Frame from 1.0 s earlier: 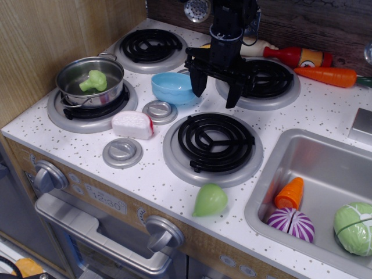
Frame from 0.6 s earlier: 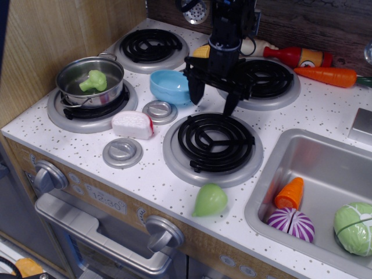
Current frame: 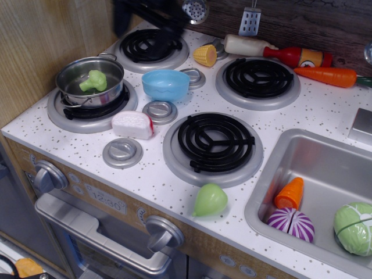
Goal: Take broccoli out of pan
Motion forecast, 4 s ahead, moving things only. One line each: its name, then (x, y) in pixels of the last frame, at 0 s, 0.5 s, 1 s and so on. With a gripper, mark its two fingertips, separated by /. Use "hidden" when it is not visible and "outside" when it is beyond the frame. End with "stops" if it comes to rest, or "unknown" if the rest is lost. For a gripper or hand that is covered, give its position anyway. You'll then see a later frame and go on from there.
green toy broccoli: (94, 81) (94, 81) (91, 80) hidden hidden hidden hidden hidden (137, 79)
black robot gripper: (119, 35)/(152, 55) (78, 47)/(108, 63) (71, 78)/(100, 91) (75, 72)/(94, 81) (78, 66)/(87, 72) (93, 48)/(103, 55) (134, 55)/(144, 61) (141, 61)/(153, 68) (125, 56)/(146, 70)

